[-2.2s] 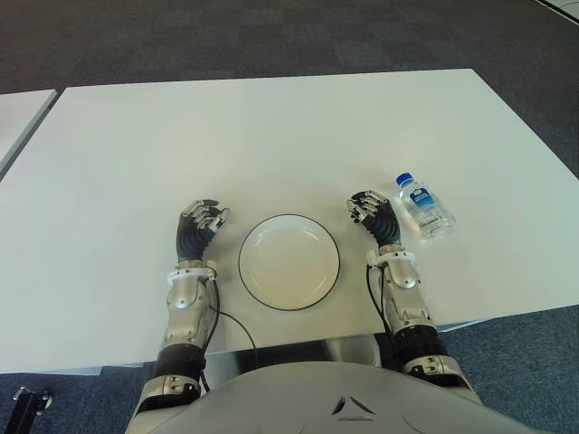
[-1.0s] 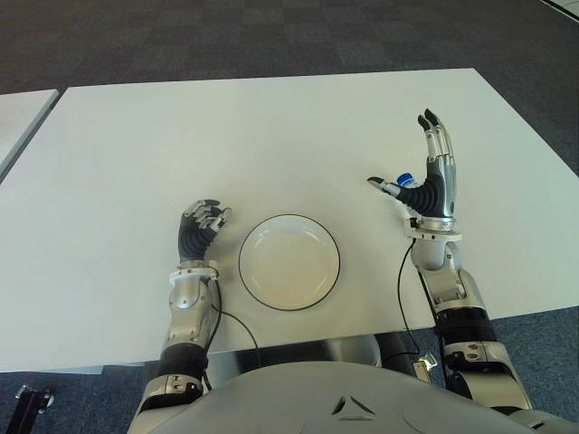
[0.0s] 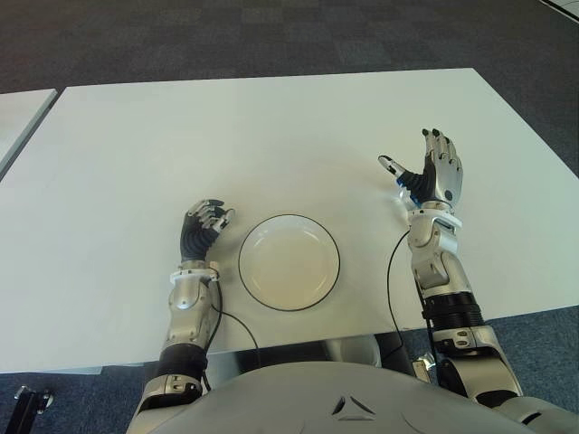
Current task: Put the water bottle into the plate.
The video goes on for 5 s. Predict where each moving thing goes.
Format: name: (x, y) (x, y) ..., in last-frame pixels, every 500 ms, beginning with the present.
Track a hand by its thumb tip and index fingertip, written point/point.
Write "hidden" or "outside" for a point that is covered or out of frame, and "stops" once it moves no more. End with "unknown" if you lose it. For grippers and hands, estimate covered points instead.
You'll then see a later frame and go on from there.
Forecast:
clear water bottle with blue cap: (425, 207) (425, 207) (425, 206) (424, 204) (422, 201) (423, 199) (423, 199) (422, 198) (421, 198) (416, 195) (404, 191)
right robot hand: (379, 157)/(424, 130) (373, 176)/(413, 156) (374, 182)/(413, 165) (376, 183)/(415, 168) (375, 186)/(412, 165) (381, 191)/(414, 165) (383, 193)/(415, 166) (382, 193)/(412, 168) (380, 193)/(409, 170) (376, 188)/(404, 167) (367, 181)/(399, 162)

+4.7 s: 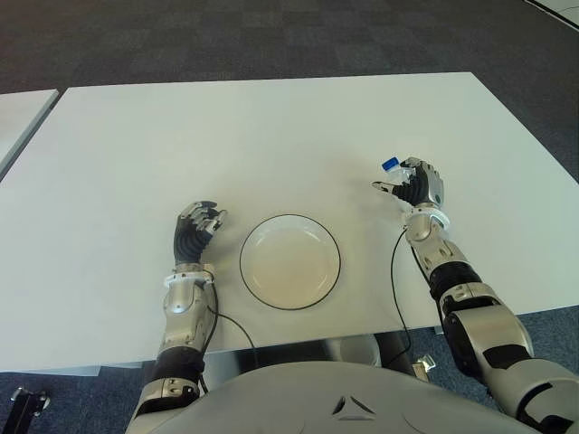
clear water bottle with blue cap: (413, 193) (398, 191) (387, 176) (365, 169) (329, 180) (308, 205) (302, 234) (306, 246) (309, 251) (309, 255) (308, 260)
white plate with dark rim: (289, 262) (289, 262) (289, 262) (289, 262) (289, 262) (289, 262) (289, 262) (296, 260) (301, 258) stops
right robot hand: (373, 184)/(402, 164) (363, 178)/(397, 161) (348, 165)/(389, 138) (323, 168)/(362, 127) (292, 200)/(312, 141) (284, 236)/(281, 177) (285, 271)/(272, 218) (287, 281)/(273, 234) (286, 282)/(272, 238) (281, 280)/(263, 233) (273, 277)/(255, 226)

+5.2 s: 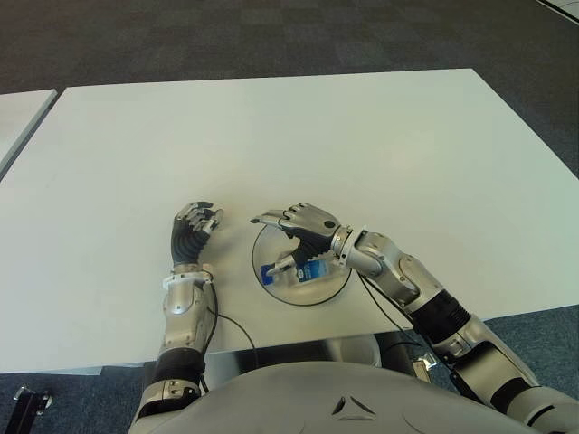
right robot hand: (267, 273)/(252, 221) (266, 268)/(248, 212) (280, 253)/(263, 188) (305, 227)/(305, 151) (331, 195)/(362, 128) (351, 178)/(393, 136) (357, 183)/(393, 152) (353, 192)/(386, 163) (353, 197)/(381, 170) (357, 195)/(376, 175) (360, 192)/(373, 176)

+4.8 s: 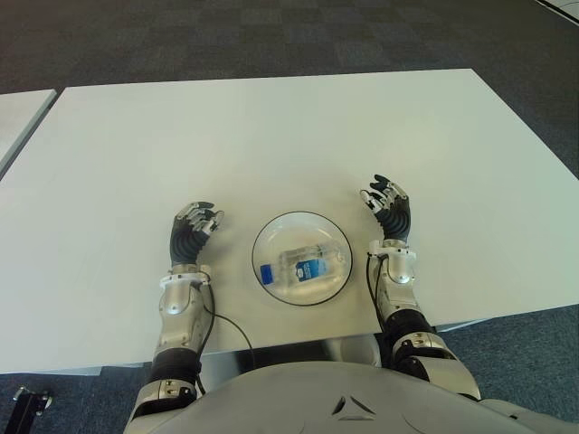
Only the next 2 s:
right robot hand: (361, 192)/(375, 175) (359, 192)/(370, 178) (354, 194)/(362, 182) (354, 195)/(357, 185) (353, 196)/(355, 187)

